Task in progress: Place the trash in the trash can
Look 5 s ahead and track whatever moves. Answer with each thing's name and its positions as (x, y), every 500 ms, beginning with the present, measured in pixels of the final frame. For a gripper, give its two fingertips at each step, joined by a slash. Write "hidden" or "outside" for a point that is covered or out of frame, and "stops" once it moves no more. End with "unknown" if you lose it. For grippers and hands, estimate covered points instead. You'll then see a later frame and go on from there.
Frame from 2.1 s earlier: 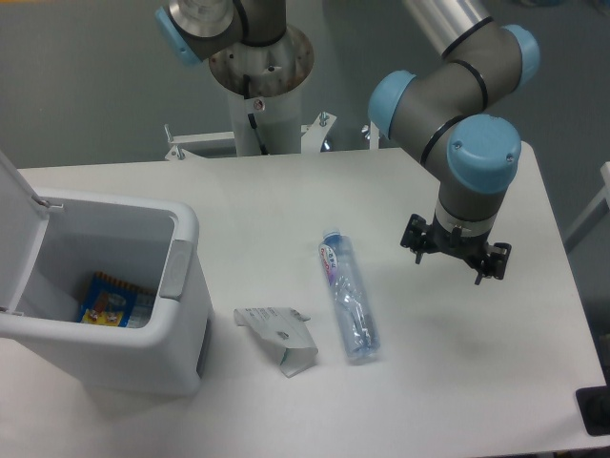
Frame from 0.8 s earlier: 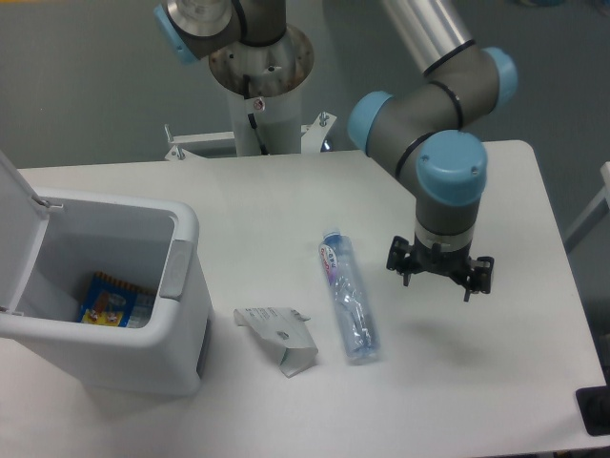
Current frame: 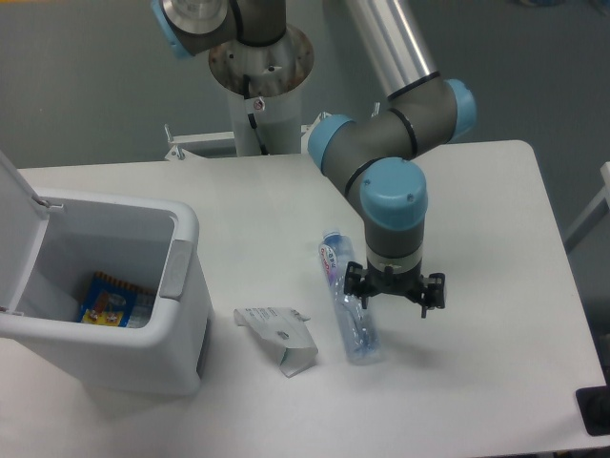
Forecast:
clear plastic bottle: (349, 297) (349, 297) (349, 297) (351, 297) (353, 297) (357, 302) (368, 322) (374, 360) (359, 373) (331, 358) (294, 334)
gripper: (421, 313)/(367, 305) (405, 316)/(351, 312) (398, 330)/(346, 333) (397, 331)/(346, 333) (391, 335)/(352, 337) (393, 345)/(355, 347) (398, 358)/(360, 361) (417, 377)/(376, 381) (399, 362)/(359, 360) (384, 349)/(345, 345) (350, 305)/(304, 295)

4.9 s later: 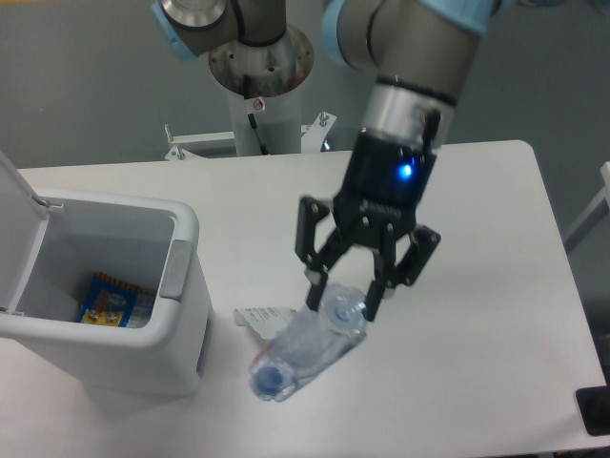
clear plastic bottle: (309, 343) (242, 300) (176, 254) (138, 248) (118, 263) (104, 274) (96, 276) stops
gripper: (360, 317)/(316, 308) (303, 270)/(253, 249) (225, 200)/(175, 175) (174, 201)/(125, 176) (157, 247)/(103, 223) (182, 267)/(105, 239) (303, 307)/(228, 292) (359, 331)/(296, 331) (351, 342)/(297, 350) (317, 337)/(266, 343) (301, 333)/(277, 336)

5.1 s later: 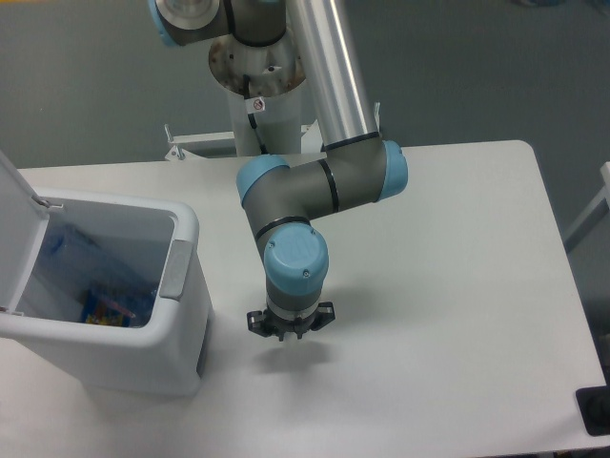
white paper wrapper: hidden hidden hidden hidden (331, 351) (275, 339) (192, 322) (110, 304) (100, 304) (136, 313) (138, 314)
gripper: (301, 331)/(280, 334) (294, 335)/(290, 336) (295, 343)/(295, 343) (321, 374)/(321, 374) (357, 400)/(357, 400) (355, 394)/(355, 394) (252, 349)/(252, 349) (131, 338)/(131, 338) (142, 331)/(76, 313) (180, 333)/(99, 313) (288, 339)/(207, 318)

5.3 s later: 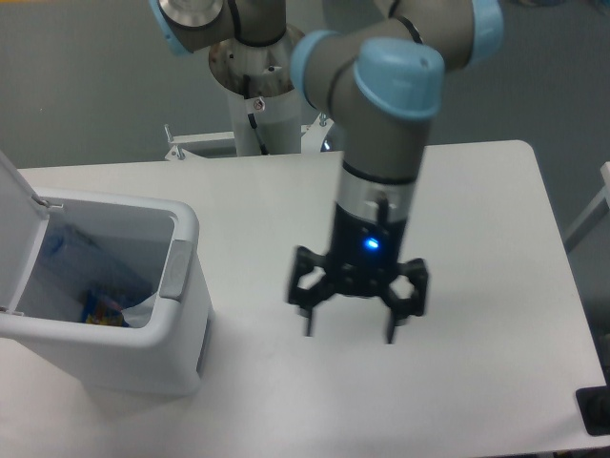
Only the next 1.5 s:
gripper: (387, 337)/(312, 329) (468, 313)/(403, 304) (482, 294)/(420, 278) (477, 292)/(421, 265)

